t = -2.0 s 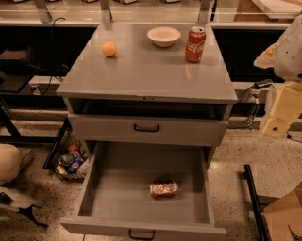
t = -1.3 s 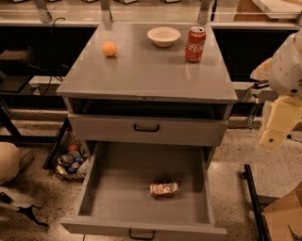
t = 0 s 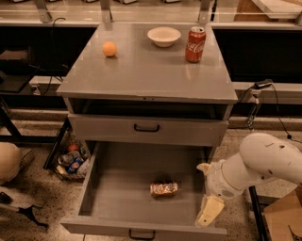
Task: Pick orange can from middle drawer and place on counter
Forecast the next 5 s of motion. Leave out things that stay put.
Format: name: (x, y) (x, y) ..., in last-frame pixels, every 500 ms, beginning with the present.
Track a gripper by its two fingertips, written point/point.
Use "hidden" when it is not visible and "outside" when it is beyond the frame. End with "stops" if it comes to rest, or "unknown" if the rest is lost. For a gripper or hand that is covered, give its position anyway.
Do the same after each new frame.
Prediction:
orange soda can: (164, 189) (164, 189) (164, 189) (164, 189) (164, 189) (164, 189) (163, 188) (169, 183) (179, 180) (188, 174) (197, 168)
robot gripper: (197, 167)/(198, 225) (193, 164)/(193, 217) (189, 161)/(187, 210) (178, 161)/(177, 207) (168, 162)/(167, 205) (159, 166)/(159, 202) (154, 177)/(155, 198) (162, 174)/(161, 194) (172, 171)/(172, 192) (181, 163)/(181, 187) (190, 156)/(191, 181)

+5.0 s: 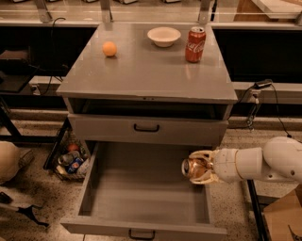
orange soda can: (197, 168) (207, 145) (213, 123) (214, 105) (210, 97) (213, 86) (215, 73) (206, 67) (195, 67) (183, 68) (175, 69)
robot gripper: (190, 156)/(191, 181) (198, 133)/(201, 159) (203, 111)/(206, 138) (203, 93)/(208, 120) (199, 85)/(206, 112) (202, 74)/(211, 101) (202, 61)/(215, 88) (193, 60)/(208, 82) (182, 60)/(199, 80) (170, 62)/(189, 81) (162, 64)/(181, 82)

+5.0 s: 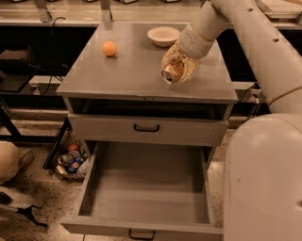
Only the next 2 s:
robot gripper: (162, 64)/(181, 82) (161, 64)/(180, 82) (159, 60)/(183, 84) (156, 54)/(189, 87) (153, 48)/(194, 89)

